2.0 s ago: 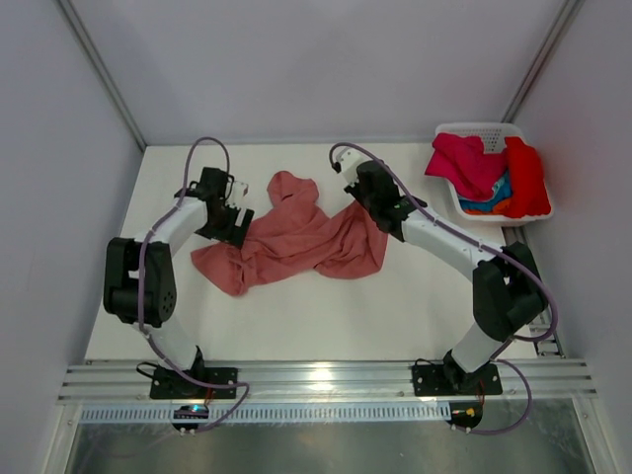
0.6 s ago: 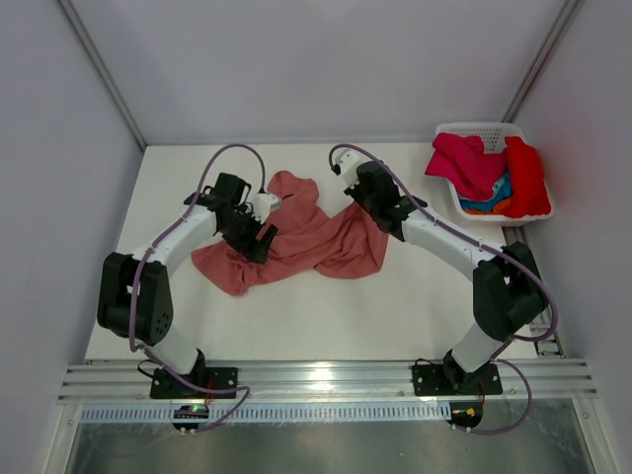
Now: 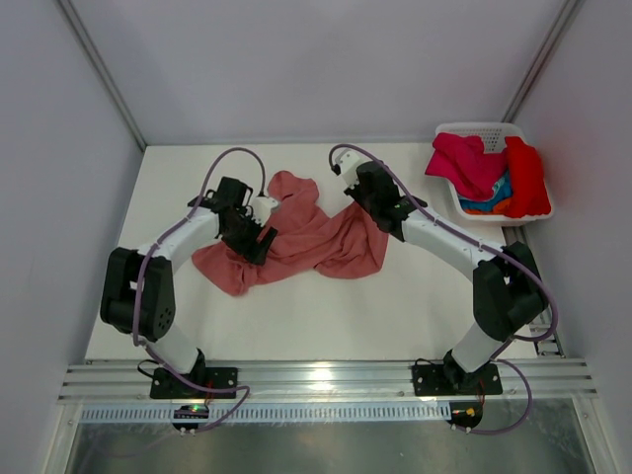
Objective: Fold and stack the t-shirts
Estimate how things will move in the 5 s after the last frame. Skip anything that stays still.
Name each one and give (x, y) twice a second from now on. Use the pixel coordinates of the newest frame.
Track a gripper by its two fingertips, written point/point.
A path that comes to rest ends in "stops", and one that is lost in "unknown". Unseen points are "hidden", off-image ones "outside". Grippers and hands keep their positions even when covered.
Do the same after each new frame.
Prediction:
robot's left gripper: (245, 249)/(264, 263) (242, 248)/(261, 262) (241, 246)/(260, 260) (243, 248)/(260, 260) (253, 254)/(253, 254) (246, 239)/(246, 240) (232, 198)/(232, 198) (255, 231)/(255, 231) (265, 276)/(265, 276) (255, 260)/(274, 279) (256, 261)/(276, 280)

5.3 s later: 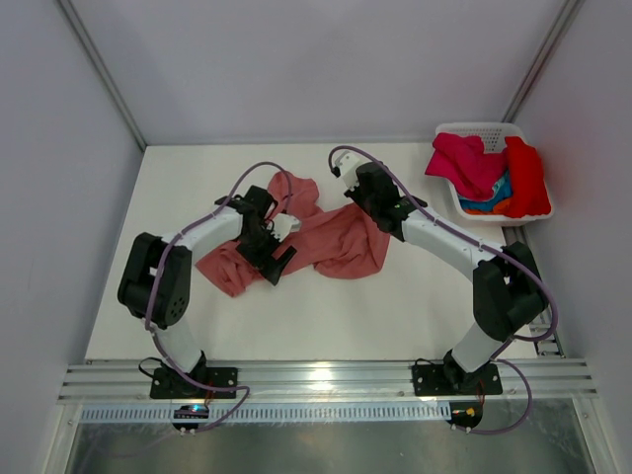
salmon pink t-shirt: (296, 239) (296, 239) (296, 239) (296, 239) (293, 227) (290, 190) (306, 188) (323, 232) (327, 262) (334, 295) (332, 307)
robot's left gripper: (257, 265)/(276, 283) (258, 262)/(275, 278) (257, 262)/(271, 275) (257, 264)/(259, 265) (253, 232)/(254, 232) (169, 138)/(170, 138) (140, 157)/(140, 157) (143, 162)/(143, 162) (144, 178)/(145, 178) (152, 202)/(152, 202) (176, 219)/(176, 219)
robot's right gripper: (370, 193)/(370, 193) (370, 193)/(370, 193) (370, 193)/(370, 193) (370, 193)/(370, 193) (373, 191)/(373, 191) (407, 123)/(407, 123) (493, 103)/(493, 103) (506, 132)/(506, 132) (476, 176)/(476, 176) (489, 276)/(489, 276) (488, 305)/(488, 305)

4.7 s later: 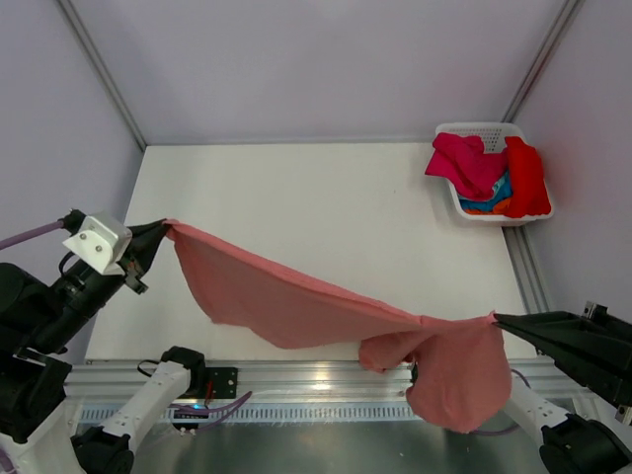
salmon pink t-shirt: (338, 318) (326, 297) (311, 267) (300, 240) (297, 222) (295, 212) stops
robot's left gripper: (172, 218)/(172, 218) (191, 196)/(191, 196) (209, 171)/(209, 171) (238, 150)/(238, 150) (221, 149)/(221, 149) (201, 148)/(229, 153) (187, 147)/(216, 150) (189, 158)/(225, 165) (217, 232)/(244, 243) (205, 263)/(231, 279) (202, 278)/(223, 296)
robot's right gripper: (492, 307)/(492, 307) (453, 221)/(453, 221) (398, 158)/(398, 158) (366, 123)/(366, 123) (379, 129)/(379, 129) (384, 136)/(407, 119) (397, 124)/(426, 107) (392, 138)/(428, 114) (385, 159)/(413, 139) (397, 164)/(428, 142) (398, 161)/(430, 141)

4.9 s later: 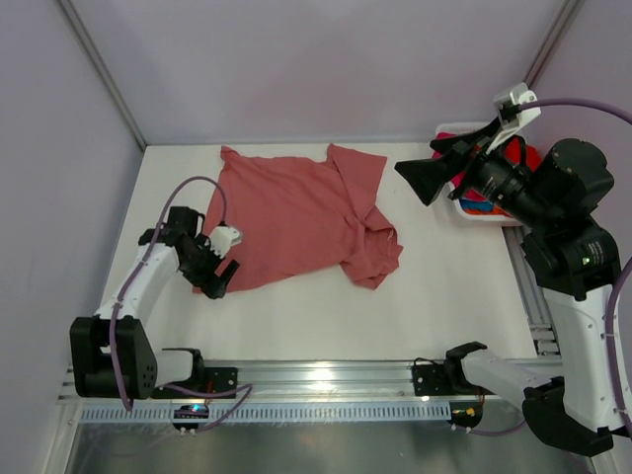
robot's left gripper: (202, 277)/(223, 296) (193, 270)/(220, 285) (170, 271)/(201, 271) (180, 271)/(208, 271) (185, 276)/(211, 275) (191, 279)/(211, 277) (189, 277)/(208, 275) (201, 280)/(203, 279) (192, 270)/(192, 270) (180, 270)/(181, 270) (185, 272)/(185, 272)
robot's right gripper: (398, 161)/(430, 141) (377, 181)/(409, 171) (387, 244)/(414, 242) (381, 256)/(405, 254) (375, 257)/(397, 256) (376, 258)/(387, 258) (375, 259)/(385, 259) (380, 259)/(381, 259) (391, 250)/(391, 250) (403, 219)/(424, 213) (406, 265)/(427, 256)

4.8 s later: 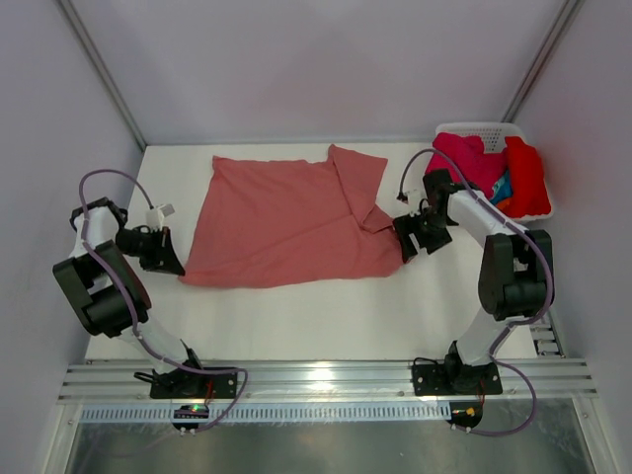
salmon pink t-shirt: (293, 220) (293, 220) (293, 220) (289, 219) (281, 213) (280, 211) (279, 209) (278, 207) (278, 208) (300, 205) (308, 230)
robot's left gripper: (185, 273)/(185, 273) (186, 271)/(187, 271) (188, 272)/(188, 272) (190, 274)/(190, 274) (192, 274)/(192, 274) (192, 273)/(192, 273) (194, 272)/(194, 272) (191, 272)/(191, 272) (187, 268)/(187, 268) (169, 243)/(169, 243) (169, 255)/(169, 255)
robot's right gripper: (404, 261)/(427, 253) (399, 263)/(418, 251) (390, 274)/(408, 258) (398, 260)/(399, 260) (386, 186)/(386, 186) (364, 217)/(386, 201) (366, 220)/(388, 202) (357, 217)/(379, 201) (371, 213)/(371, 213) (408, 194)/(408, 194) (416, 245)/(416, 245)

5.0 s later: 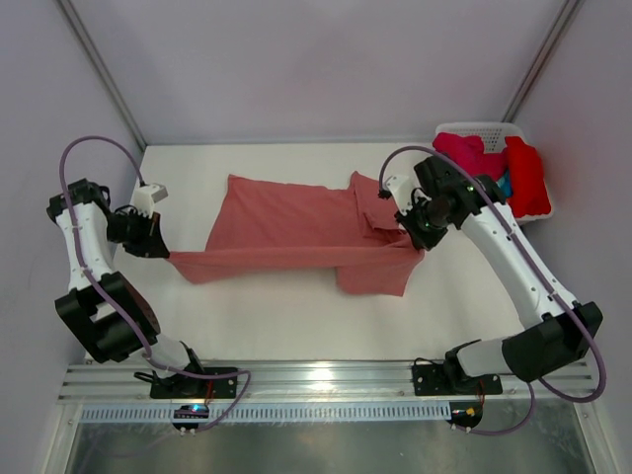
salmon pink t-shirt: (308, 231) (304, 238) (304, 239) (304, 239) (304, 239) (297, 229) (295, 206) (294, 180) (319, 229) (320, 246) (322, 255)
robot's left gripper: (169, 255)/(169, 255) (174, 255)/(174, 255) (177, 261)/(177, 261) (177, 260)/(178, 260) (179, 262)/(179, 262) (179, 246)/(179, 246) (180, 148)/(180, 148) (167, 130)/(167, 130) (188, 245)/(188, 245) (201, 269)/(201, 270) (195, 259)/(207, 282)
robot's right gripper: (416, 246)/(416, 246) (386, 240)/(400, 227) (390, 238)/(407, 220) (387, 262)/(402, 245) (386, 265)/(392, 258) (384, 233)/(384, 233) (387, 141)/(387, 141) (410, 115)/(410, 115) (421, 256)/(421, 255) (429, 291)/(431, 287) (420, 281)/(438, 253)

